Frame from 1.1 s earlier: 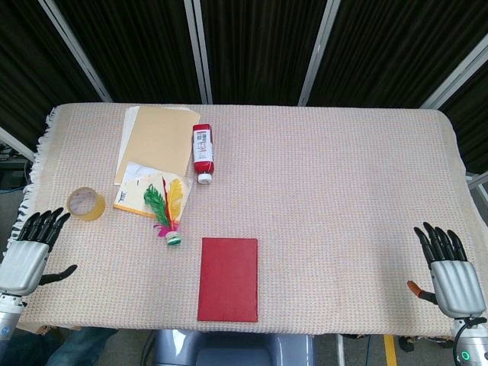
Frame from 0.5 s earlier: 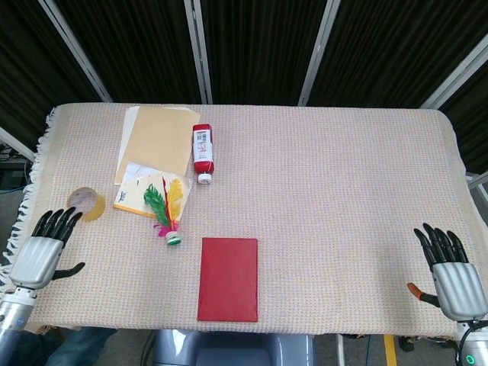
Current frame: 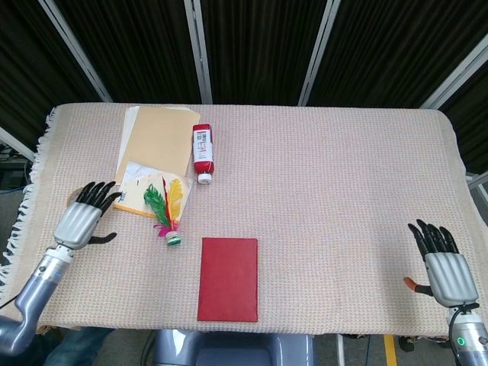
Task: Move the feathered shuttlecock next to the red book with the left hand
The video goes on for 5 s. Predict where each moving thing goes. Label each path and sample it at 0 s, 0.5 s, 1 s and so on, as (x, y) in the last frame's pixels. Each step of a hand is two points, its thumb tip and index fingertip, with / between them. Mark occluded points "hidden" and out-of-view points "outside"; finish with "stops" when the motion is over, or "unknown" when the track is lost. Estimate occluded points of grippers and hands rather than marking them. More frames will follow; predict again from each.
feathered shuttlecock: (166, 211) (166, 211) (166, 211) (166, 211) (166, 211) (166, 211) (165, 212) (162, 215) (169, 213) (174, 214) (167, 228)
left robot hand: (116, 234)/(122, 193) (162, 220)/(178, 188) (154, 224)/(170, 190) (159, 218)/(170, 188) (166, 223)/(178, 194) (162, 224)/(174, 194) (158, 224)/(169, 195) (151, 220)/(162, 197) (160, 217)/(167, 202) (166, 218)/(170, 207) (155, 233)/(159, 218)
right robot hand: (404, 278)/(409, 224) (413, 268)/(422, 213) (414, 265)/(425, 212) (413, 263)/(422, 209) (415, 261)/(426, 208) (416, 261)/(428, 208) (417, 261)/(429, 208) (413, 263)/(422, 210) (413, 263)/(422, 211) (411, 265)/(420, 212) (409, 267)/(417, 214)

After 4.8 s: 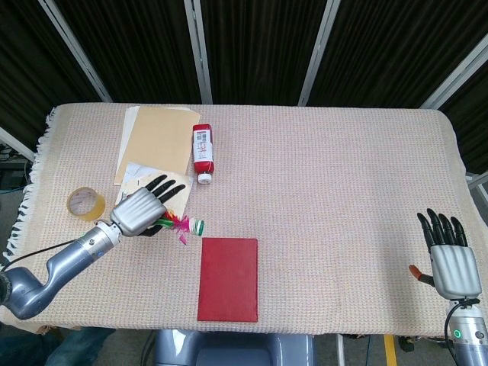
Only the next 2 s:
feathered shuttlecock: (171, 223) (161, 236) (162, 249) (172, 259) (174, 262)
left robot hand: (162, 226)/(165, 215) (144, 242)/(150, 223) (149, 259)/(159, 234) (169, 274)/(192, 238) (134, 257)/(141, 207)

